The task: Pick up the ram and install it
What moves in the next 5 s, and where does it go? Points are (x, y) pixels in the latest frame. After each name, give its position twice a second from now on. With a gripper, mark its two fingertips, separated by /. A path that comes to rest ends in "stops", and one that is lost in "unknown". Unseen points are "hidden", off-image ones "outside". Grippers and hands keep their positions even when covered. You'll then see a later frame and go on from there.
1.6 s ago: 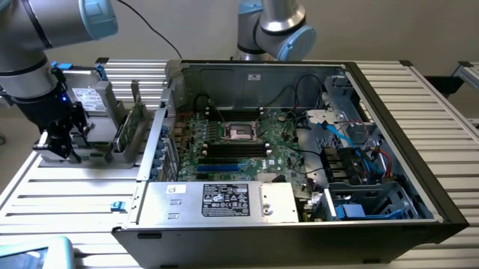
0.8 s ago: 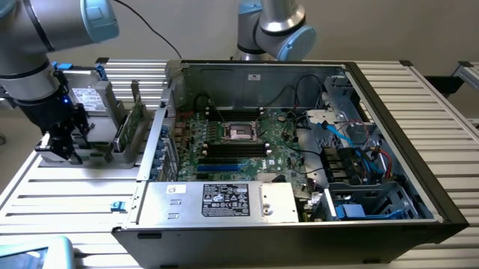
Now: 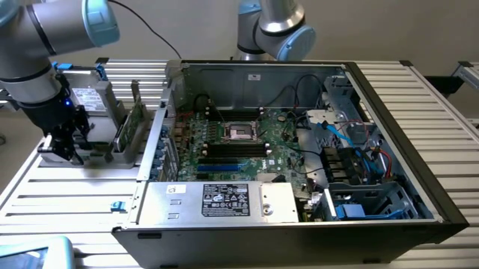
green RAM stick: (74, 157) (74, 157) (73, 155) (70, 151) (65, 145) (60, 138) (56, 131) (52, 123) (51, 115) (52, 108) (55, 101)
gripper: (86, 150)/(78, 164) (85, 152)/(80, 162) (82, 155)/(82, 156) (79, 150)/(78, 151) (75, 144)/(74, 145) (70, 137)/(69, 138) (65, 129)/(64, 131) (62, 121)/(61, 122) (62, 113)/(61, 114) (63, 106)/(62, 107) (66, 99)/(65, 100)

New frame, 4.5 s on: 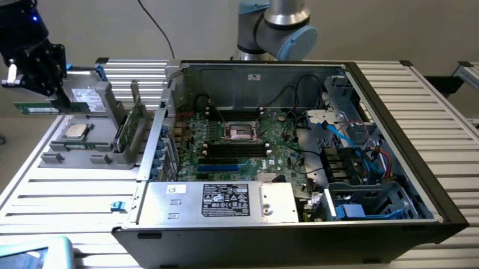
green RAM stick: (52, 108) (55, 101) (61, 95) (68, 91) (77, 86) (89, 84) (102, 82) (115, 81) (127, 79) (141, 78) (155, 78)
gripper: (63, 106)/(62, 107) (66, 99)/(65, 100) (72, 93)/(71, 94) (80, 88)/(79, 89) (88, 83)/(87, 84) (99, 80)/(99, 81) (112, 78)/(112, 79) (126, 77)/(125, 78) (139, 76)/(139, 77) (153, 76)/(153, 77) (167, 76)/(167, 77)

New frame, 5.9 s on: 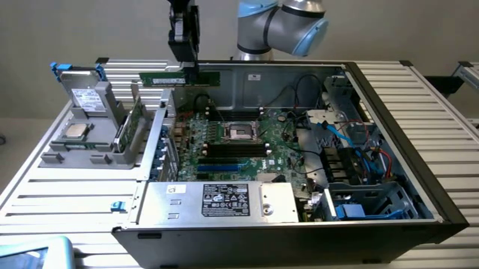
green RAM stick: (180, 78) (192, 78) (205, 78) (219, 78) (226, 79) (234, 79) (239, 80) (245, 81) stops
gripper: (192, 76)/(192, 77) (205, 76)/(204, 77) (218, 76)/(218, 77) (230, 76)/(230, 77) (240, 76)/(240, 77) (246, 77)/(246, 78) (255, 77)/(255, 78) stops

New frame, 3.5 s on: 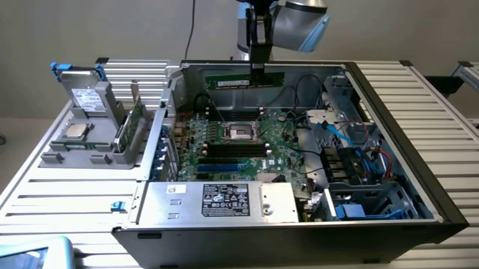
green RAM stick: (245, 81) (244, 81) (243, 82) (243, 82) (242, 83) (241, 85) (241, 87) (240, 89) (239, 87) (239, 89) (239, 92)
gripper: (256, 77)/(257, 78) (256, 77)/(257, 78) (256, 77)/(257, 78) (254, 77)/(254, 78) (253, 79)/(254, 80) (252, 80)/(253, 81) (251, 84)/(252, 85) (251, 86)/(251, 87) (250, 85)/(250, 86) (249, 84)/(249, 85) (249, 88)/(249, 89)

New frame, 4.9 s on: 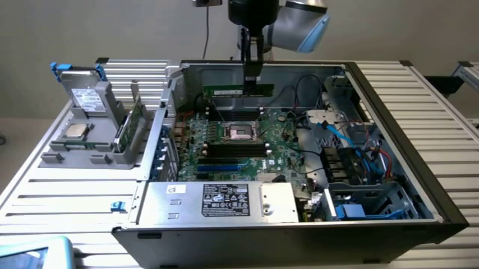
green RAM stick: (239, 91) (239, 95) (238, 99) (238, 102) (238, 106) (238, 109) (238, 112) (239, 114) (239, 117) (239, 120) (239, 123)
gripper: (249, 87)/(249, 88) (249, 91)/(249, 92) (249, 95)/(249, 96) (249, 99)/(249, 100) (248, 103)/(248, 104) (248, 105)/(248, 106) (248, 108)/(248, 109) (249, 111)/(249, 112) (249, 114)/(249, 115) (249, 118)/(249, 119) (249, 121)/(249, 122)

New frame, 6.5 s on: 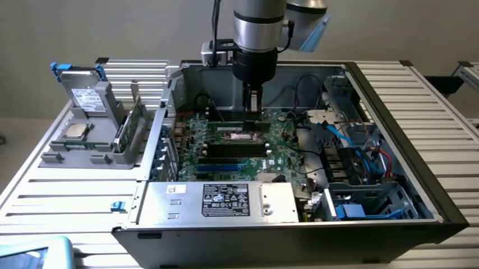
green RAM stick: (239, 127) (239, 130) (239, 132) (239, 133) (238, 135) (238, 138) (238, 141) (238, 144) stops
gripper: (248, 126)/(248, 126) (248, 127)/(248, 128) (248, 130)/(248, 131) (248, 131)/(248, 132) (248, 133)/(248, 134) (247, 136)/(247, 137) (247, 138)/(247, 139) (247, 141)/(247, 142) stops

